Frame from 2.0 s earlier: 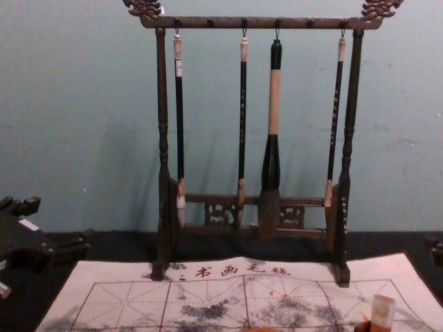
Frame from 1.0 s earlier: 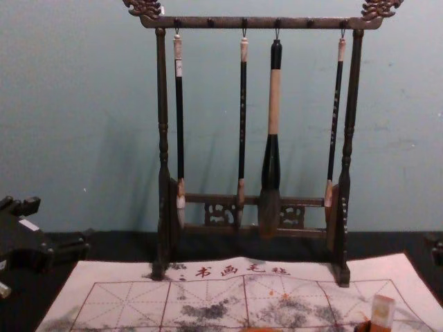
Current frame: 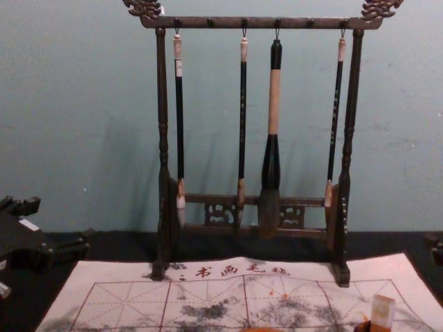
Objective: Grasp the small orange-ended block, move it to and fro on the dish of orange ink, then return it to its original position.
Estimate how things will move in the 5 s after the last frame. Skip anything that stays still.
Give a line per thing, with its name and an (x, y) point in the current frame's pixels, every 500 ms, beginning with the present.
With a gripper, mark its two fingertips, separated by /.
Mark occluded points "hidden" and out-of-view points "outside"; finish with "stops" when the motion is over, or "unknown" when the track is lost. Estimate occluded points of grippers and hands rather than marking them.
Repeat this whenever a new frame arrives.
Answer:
robot's right gripper: (430, 239)/outside (413, 227)/outside (385, 259)/(430, 246) (368, 302)/(411, 288) (363, 309)/(405, 299) (356, 310)/(399, 300) (354, 310)/(397, 301) (359, 308)/(392, 301) (371, 305)/(384, 303) (378, 305)/(382, 304) (377, 303)/(381, 302)

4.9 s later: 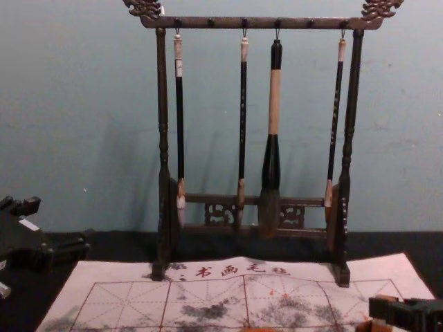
small orange-ended block: (380, 327) (381, 307) (369, 263) (333, 243) (292, 264) (263, 296) (246, 324) (240, 324) (248, 314) (271, 314) (278, 329)
robot's right gripper: (377, 305)/(382, 304) (377, 292)/(381, 291) (370, 227)/(374, 226) (331, 216)/(335, 213) (287, 234)/(292, 230) (255, 280)/(259, 275) (238, 307)/(242, 302) (232, 307)/(236, 302) (239, 296)/(243, 291) (262, 292)/(266, 288) (277, 313)/(281, 308)

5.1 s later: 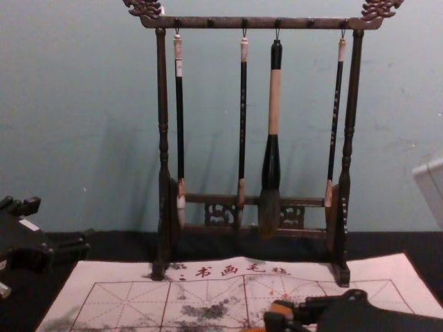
small orange-ended block: (279, 331) (263, 329) (253, 324) (266, 315) (282, 320) (271, 331) (252, 331) (252, 326) (261, 327) (270, 329) (264, 328)
robot's right gripper: (273, 316)/(277, 311) (254, 320)/(258, 315) (244, 304)/(248, 300) (258, 292)/(262, 288) (277, 301)/(281, 297) (263, 321)/(267, 316) (243, 321)/(247, 316) (247, 302)/(251, 298) (266, 295)/(270, 291) (276, 303)/(280, 299) (252, 320)/(256, 315)

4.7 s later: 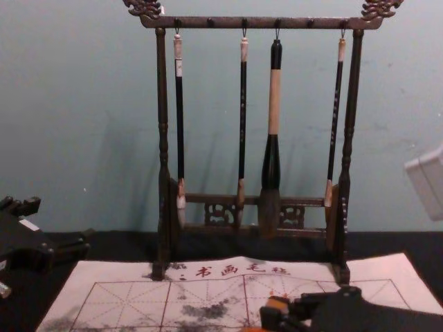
small orange-ended block: (274, 329) (257, 327) (253, 321) (270, 313) (282, 318) (276, 326) (265, 329) (308, 313) (351, 298) (386, 289) (383, 306)
robot's right gripper: (267, 313)/(271, 308) (244, 320)/(248, 315) (242, 299)/(246, 295) (263, 289)/(267, 285) (281, 299)/(285, 296) (269, 310)/(273, 306) (248, 312)/(253, 307) (287, 268)/(291, 264) (353, 252)/(357, 248) (380, 265)/(384, 261) (377, 286)/(381, 282)

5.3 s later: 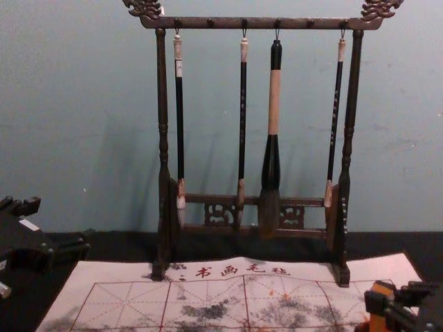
small orange-ended block: (379, 315) (376, 330) (380, 331) (383, 331) (387, 331) (390, 331) stops
robot's right gripper: (373, 296)/(377, 292) (371, 311)/(375, 307) (372, 315)/(376, 311) (372, 315)/(377, 311) (360, 322)/(380, 301) outside/(390, 293) (351, 325)/(391, 285) (392, 248)/(442, 218) (442, 283)/outside outside outside

